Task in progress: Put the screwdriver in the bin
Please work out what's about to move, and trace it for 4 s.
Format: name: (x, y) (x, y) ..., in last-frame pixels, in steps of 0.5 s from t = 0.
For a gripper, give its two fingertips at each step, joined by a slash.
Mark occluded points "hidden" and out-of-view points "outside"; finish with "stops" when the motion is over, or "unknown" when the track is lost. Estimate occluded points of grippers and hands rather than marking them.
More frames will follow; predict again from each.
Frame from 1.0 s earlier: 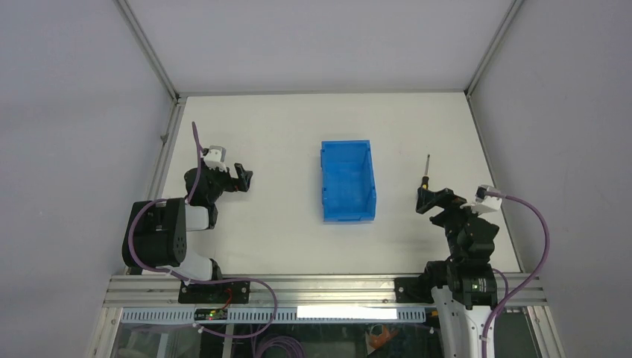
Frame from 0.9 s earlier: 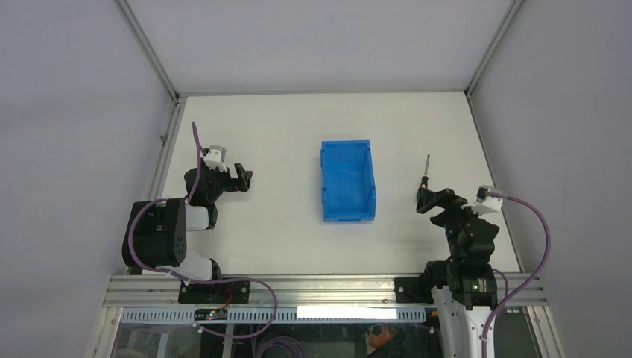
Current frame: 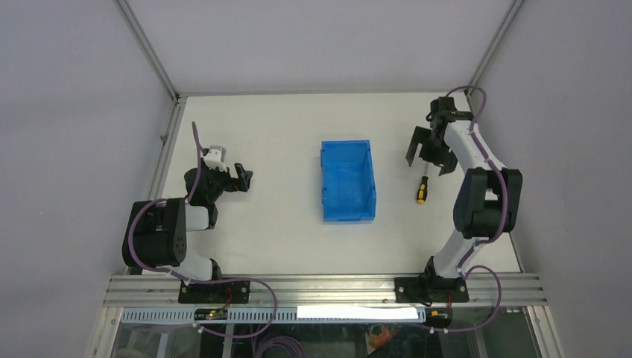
screwdriver with black and yellow handle: (425, 181) (426, 172) (428, 163) (426, 154) (345, 163) (346, 190) (351, 189) (347, 189) (345, 189)
robot's right gripper: (413, 164)/(440, 172) (419, 189)/(426, 190) (433, 181)/(436, 181) (423, 159)/(428, 159) (344, 166)/(348, 166) (346, 196)/(350, 195) (344, 187)/(355, 184) (350, 163)/(381, 156) (389, 180)/(419, 182)

